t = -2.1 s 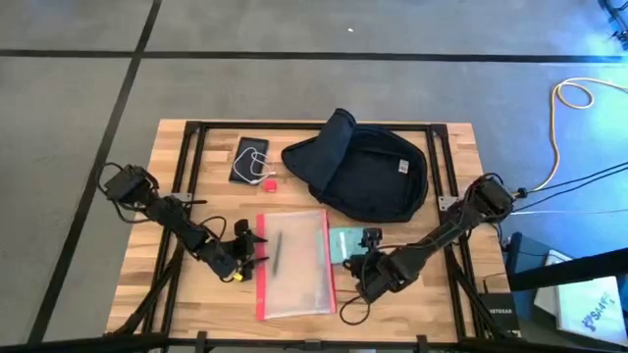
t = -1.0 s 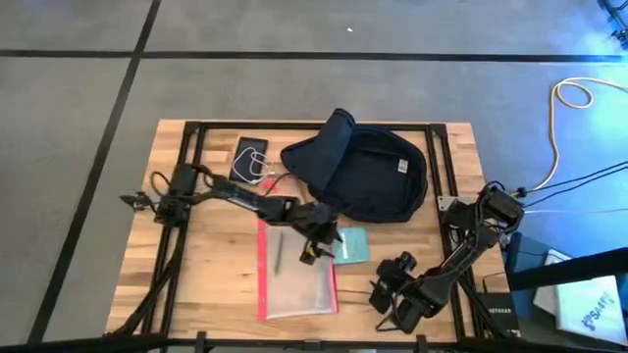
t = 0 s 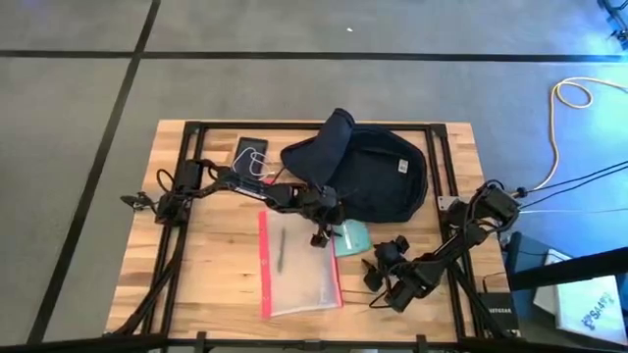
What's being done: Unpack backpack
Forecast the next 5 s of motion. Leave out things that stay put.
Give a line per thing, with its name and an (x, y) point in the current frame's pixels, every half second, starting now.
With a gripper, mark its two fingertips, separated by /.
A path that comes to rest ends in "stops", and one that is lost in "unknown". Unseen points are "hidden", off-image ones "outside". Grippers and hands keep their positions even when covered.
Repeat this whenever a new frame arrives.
teal calculator: (345, 239) (342, 237) (339, 237) (334, 239) (331, 241) (330, 241) (328, 242) (326, 241) (326, 235) (327, 228) (324, 224)
clear pouch with pink edges: (299, 261) (298, 263) (297, 268) (295, 275) (293, 279) (293, 280) (292, 281) (290, 282) (287, 283) stops
left gripper: (341, 234)/(339, 237) (338, 233)/(335, 235) (335, 233)/(332, 236) (332, 238)/(329, 241) (336, 229)/(330, 242) (328, 229)/(323, 235) (318, 222)/(310, 234) stops
right gripper: (361, 260)/(374, 246) (356, 251)/(366, 242) (350, 250)/(359, 242) (342, 260)/(353, 246) (342, 272)/(353, 254) (343, 273)/(353, 256) (331, 272)/(343, 257) (328, 266)/(340, 250) (325, 256)/(336, 241) (321, 244)/(332, 231) (319, 241)/(332, 227)

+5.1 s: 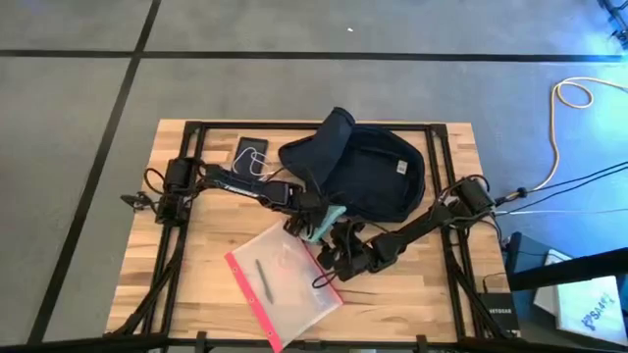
teal calculator: (324, 224) (320, 220) (318, 210) (315, 219) (319, 219) (320, 219) (319, 219) (319, 219) (317, 219) (315, 219) (312, 220)
left gripper: (318, 223)/(309, 236) (316, 220)/(307, 233) (313, 212)/(302, 227) (305, 207)/(293, 225) (304, 212)/(293, 227) (301, 210)/(291, 224) (300, 211)/(290, 225) stops
right gripper: (319, 240)/(332, 227) (315, 237)/(328, 222) (311, 225)/(326, 211) (309, 228)/(322, 209) (320, 254)/(327, 234) (336, 243)/(346, 227) (340, 235)/(350, 220) (335, 229)/(343, 215) (330, 223)/(338, 211) (329, 221)/(334, 212) (329, 217)/(331, 214)

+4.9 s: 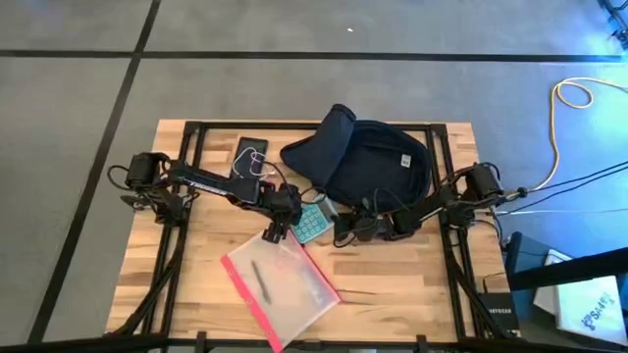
teal calculator: (313, 220) (308, 220) (293, 217) (272, 213) (263, 191) (254, 170) (251, 161) stops
left gripper: (299, 217)/(290, 229) (296, 214)/(287, 227) (281, 189)/(277, 208) (263, 181)/(262, 203) (252, 177)/(251, 198) (241, 172)/(241, 192) (236, 168)/(237, 188) (235, 168)/(237, 187) (236, 170)/(237, 190) (241, 182)/(242, 203) (256, 222)/(257, 243)
right gripper: (330, 217)/(332, 214) (327, 216)/(329, 213) (314, 214)/(316, 211) (293, 208)/(295, 205) (280, 182)/(281, 179) (267, 156)/(268, 153) (263, 146)/(264, 143) (263, 147)/(263, 142) (262, 151)/(260, 142) (266, 158)/(260, 144) (272, 176)/(267, 159)

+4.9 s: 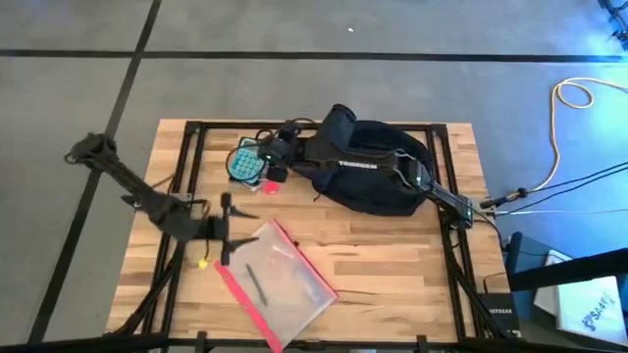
clear pouch with pink edges: (277, 285) (277, 285) (277, 285) (277, 285) (280, 284) (284, 283) (289, 282) (289, 285) stops
left gripper: (259, 218)/(259, 238) (244, 240)/(247, 260) (248, 260)/(249, 280) (251, 280)/(252, 300) (254, 280)/(255, 299) (256, 274)/(259, 293) (258, 269)/(262, 286) stops
right gripper: (269, 171)/(263, 153) (286, 200)/(282, 182) (299, 224)/(296, 206) (312, 248)/(310, 229) (311, 258)/(308, 239) (306, 264)/(302, 245) (302, 270)/(295, 252) (305, 274)/(299, 258) (308, 278)/(304, 264) (306, 280)/(302, 268) (305, 284)/(303, 275)

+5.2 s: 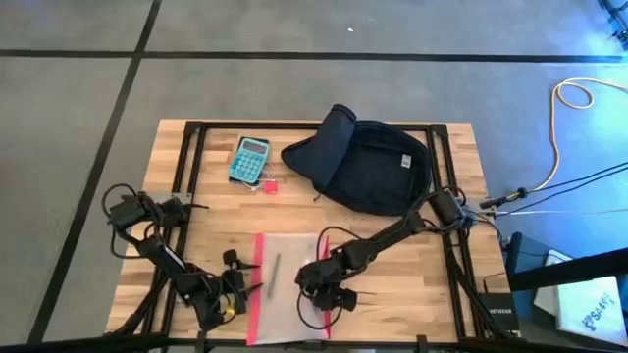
right gripper: (305, 285)/(303, 278) (308, 283)/(306, 276) (324, 275)/(322, 269) (342, 267)/(340, 260) (360, 258)/(358, 251) (357, 256)/(355, 244) (342, 264)/(340, 246) (327, 274)/(325, 255) (315, 274)/(313, 255) stops

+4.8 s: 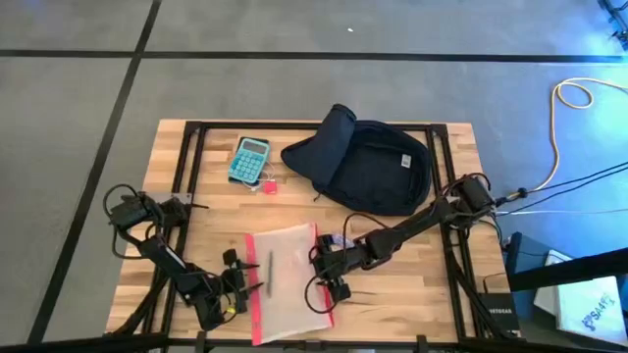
clear pouch with pink edges: (289, 282) (288, 281) (286, 280) (285, 280) (286, 280) (286, 279) (285, 279) (285, 280) (286, 280) (295, 275) (305, 270)
right gripper: (315, 273)/(312, 255) (310, 268)/(306, 251) (304, 268)/(297, 251) (300, 271)/(293, 255) (304, 267)/(300, 256) (306, 265)/(303, 258) (295, 264)/(293, 259) (293, 264)/(291, 259) (298, 263)/(296, 258) (311, 256)/(309, 251) (323, 249)/(321, 244)

